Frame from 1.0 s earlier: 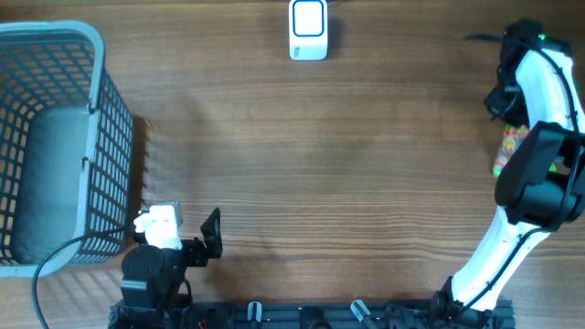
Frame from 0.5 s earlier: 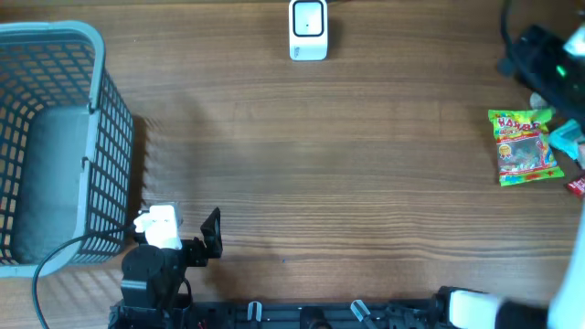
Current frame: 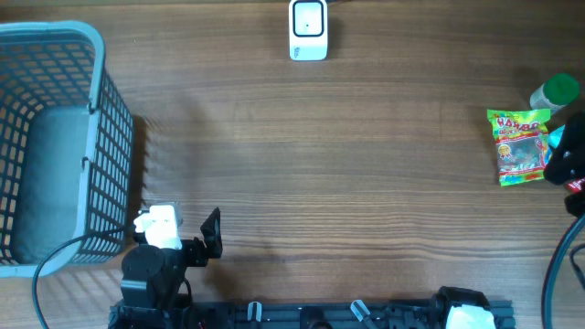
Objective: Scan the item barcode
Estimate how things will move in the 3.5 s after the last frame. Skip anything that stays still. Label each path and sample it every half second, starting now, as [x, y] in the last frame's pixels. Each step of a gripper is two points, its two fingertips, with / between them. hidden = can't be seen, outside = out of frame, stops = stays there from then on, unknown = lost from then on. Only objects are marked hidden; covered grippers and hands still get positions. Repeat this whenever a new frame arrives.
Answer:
robot's left gripper: [171, 212]/[216, 212] [171, 212]/[216, 212] [171, 212]/[216, 212] [171, 212]/[216, 212] [171, 212]/[216, 212] [164, 174]/[211, 175] stops
robot's right gripper: [575, 114]/outside [503, 156]/[561, 156] [456, 154]/[495, 159] [444, 160]/[481, 172] stops

